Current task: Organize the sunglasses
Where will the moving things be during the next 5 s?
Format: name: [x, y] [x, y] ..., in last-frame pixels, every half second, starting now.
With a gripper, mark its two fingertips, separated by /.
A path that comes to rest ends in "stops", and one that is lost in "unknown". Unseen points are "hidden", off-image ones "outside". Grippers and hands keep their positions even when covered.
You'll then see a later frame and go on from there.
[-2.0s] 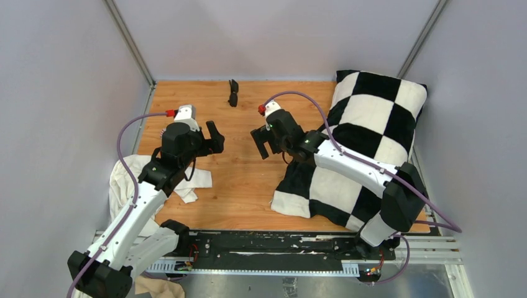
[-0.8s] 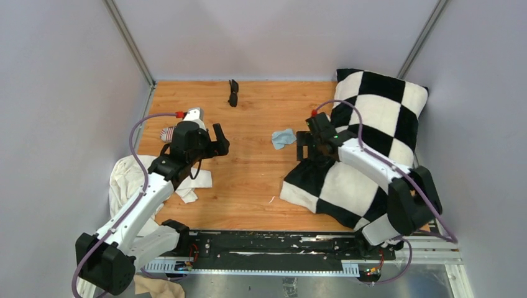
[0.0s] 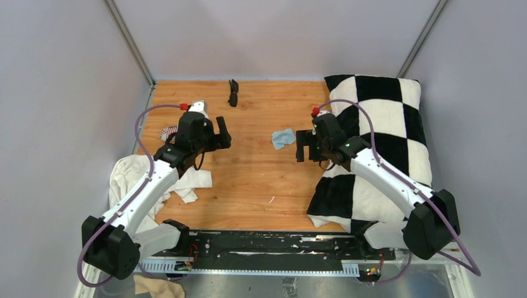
newspaper-print glasses case: [179, 133] [179, 133] [179, 133] [179, 133] [178, 131] [207, 147] [233, 161] [234, 159] [240, 153] [257, 143] [265, 141]
robot's left gripper: [207, 140]/[230, 137] [176, 142]/[196, 129] [174, 146]/[186, 129] [179, 143]/[186, 124] [183, 140]/[188, 129] [211, 154]/[224, 148] [221, 167]/[244, 164] [222, 160]/[243, 161] [230, 161]/[243, 161] [257, 146]/[265, 146] [263, 144]/[269, 144]
robot's right gripper: [298, 155]/[321, 153] [289, 163]/[310, 158] [291, 160]/[313, 155] [293, 163]/[315, 157] [295, 167]/[317, 161] [296, 167]/[318, 162] [297, 166]/[320, 161] [297, 166]/[320, 161] [297, 166]/[320, 161] [294, 142]/[309, 142] [286, 142]/[295, 145]

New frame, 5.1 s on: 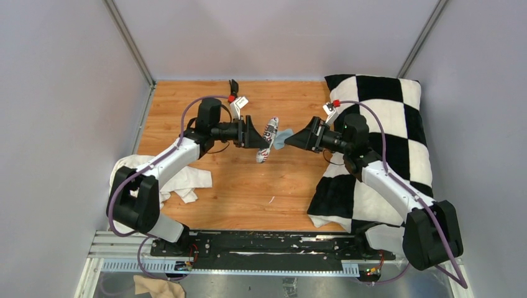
newspaper-print glasses case: [267, 140] [267, 139] [267, 137] [267, 135] [266, 132] [264, 127] [263, 121] [263, 126] [261, 145] [260, 168] [254, 164]
robot's left gripper: [263, 144]/[269, 145] [265, 143]/[269, 144] [264, 142]/[269, 141] [264, 140]/[269, 139] [261, 137]/[265, 135] [260, 132]/[263, 130] [258, 123]/[255, 119] [253, 121]/[253, 121] [225, 116]/[225, 116] [212, 136]/[219, 134] [213, 147]/[233, 143]
robot's right gripper: [285, 140]/[294, 143] [279, 131]/[284, 136] [273, 125]/[271, 132] [268, 127]/[266, 131] [269, 125]/[266, 129] [268, 120]/[265, 124] [268, 117]/[264, 120] [267, 118]/[264, 122] [253, 130]/[263, 132] [255, 162]/[268, 164] [255, 153]/[273, 156]

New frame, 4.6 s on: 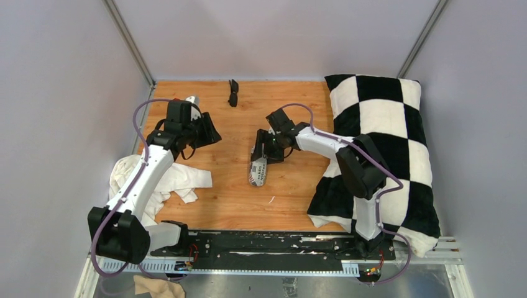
newspaper-print glasses case: [258, 166] [252, 163] [253, 164] [253, 163] [254, 163] [255, 162] [258, 150] [262, 124] [264, 117] [264, 115] [264, 112]
robot's left gripper: [210, 140]/[221, 137] [220, 150]/[241, 148] [238, 161]/[260, 160] [242, 168]/[262, 164] [243, 167]/[264, 164] [246, 166]/[261, 164] [250, 153]/[263, 150] [260, 126]/[268, 124] [263, 123]/[269, 120] [264, 121]/[269, 118] [263, 118]/[268, 115]
robot's right gripper: [252, 160]/[265, 163] [270, 145]/[287, 149] [303, 147]/[321, 152] [301, 149]/[318, 154] [299, 150]/[316, 156] [298, 150]/[315, 156] [295, 148]/[311, 153] [285, 119]/[287, 126] [280, 108]/[275, 115] [272, 109]/[266, 114] [270, 106]/[264, 111]

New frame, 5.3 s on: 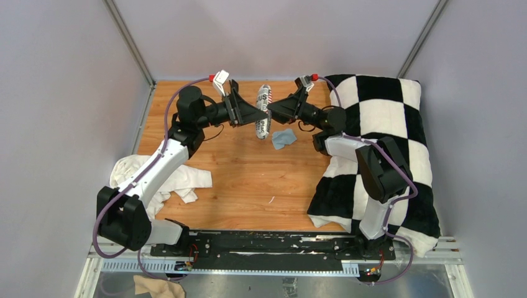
newspaper-print glasses case: [263, 111] [262, 112] [262, 112] [261, 112] [259, 110] [257, 110] [256, 113] [248, 125] [213, 151] [183, 170] [183, 170]
robot's left gripper: [263, 117]/[267, 114] [262, 117]/[266, 114] [262, 119]/[266, 115] [260, 119]/[264, 115] [256, 115]/[258, 109] [255, 112]/[253, 106] [253, 114]/[250, 107] [252, 110]/[252, 110] [253, 122]/[253, 122] [215, 132]/[224, 128] [172, 171]/[191, 159]
robot's right gripper: [267, 106]/[261, 110] [266, 105]/[261, 110] [265, 106]/[261, 111] [265, 107]/[260, 112] [264, 104]/[259, 109] [263, 105]/[258, 108] [264, 116]/[260, 115] [259, 127]/[259, 127] [259, 127]/[259, 127] [266, 135]/[269, 135] [276, 153]/[283, 153]

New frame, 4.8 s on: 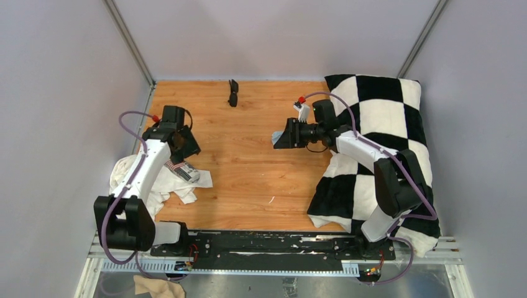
newspaper-print glasses case: [183, 170] [183, 170] [184, 170] [200, 162] [221, 158] [225, 157] [225, 157] [225, 157] [227, 158] [234, 160] [245, 140]
robot's left gripper: [183, 160]/[197, 153] [173, 177]/[192, 166] [178, 176]/[194, 167] [188, 166]/[197, 162] [219, 159]/[232, 157] [224, 154]/[240, 153] [193, 150]/[209, 142] [185, 159]/[201, 147] [187, 161]/[202, 150] [187, 163]/[204, 151] [211, 154]/[223, 142]
robot's right gripper: [274, 146]/[281, 146] [274, 155]/[281, 155] [274, 156]/[281, 155] [273, 157]/[280, 156] [274, 159]/[281, 158] [275, 159]/[282, 158] [239, 163]/[256, 152] [222, 170]/[238, 156] [225, 167]/[237, 157] [232, 169]/[243, 161] [256, 144]/[262, 146]

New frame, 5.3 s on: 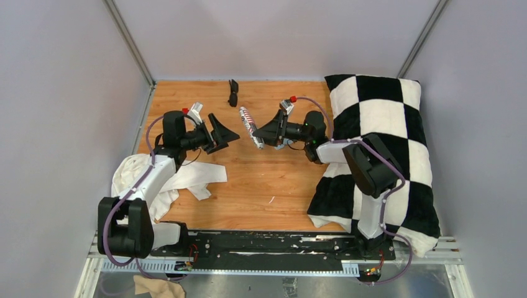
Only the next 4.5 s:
newspaper-print glasses case: [251, 128] [249, 125] [246, 124] [243, 123] [242, 123] [242, 120] [242, 116] [242, 110] [243, 108] [246, 114]
robot's left gripper: [228, 144]/[238, 136] [232, 136]/[240, 128] [235, 129]/[241, 121] [237, 126]/[243, 118] [238, 124]/[242, 118] [239, 120]/[242, 114] [240, 115]/[240, 108] [238, 112]/[234, 106] [235, 112]/[233, 109] [237, 120]/[232, 113]
robot's right gripper: [253, 134]/[254, 139] [253, 129]/[251, 136] [250, 128]/[247, 135] [248, 127]/[245, 134] [245, 128]/[243, 135] [245, 126]/[242, 132] [247, 118]/[242, 128] [248, 112]/[242, 123] [250, 108]/[243, 119] [252, 114]/[247, 126]

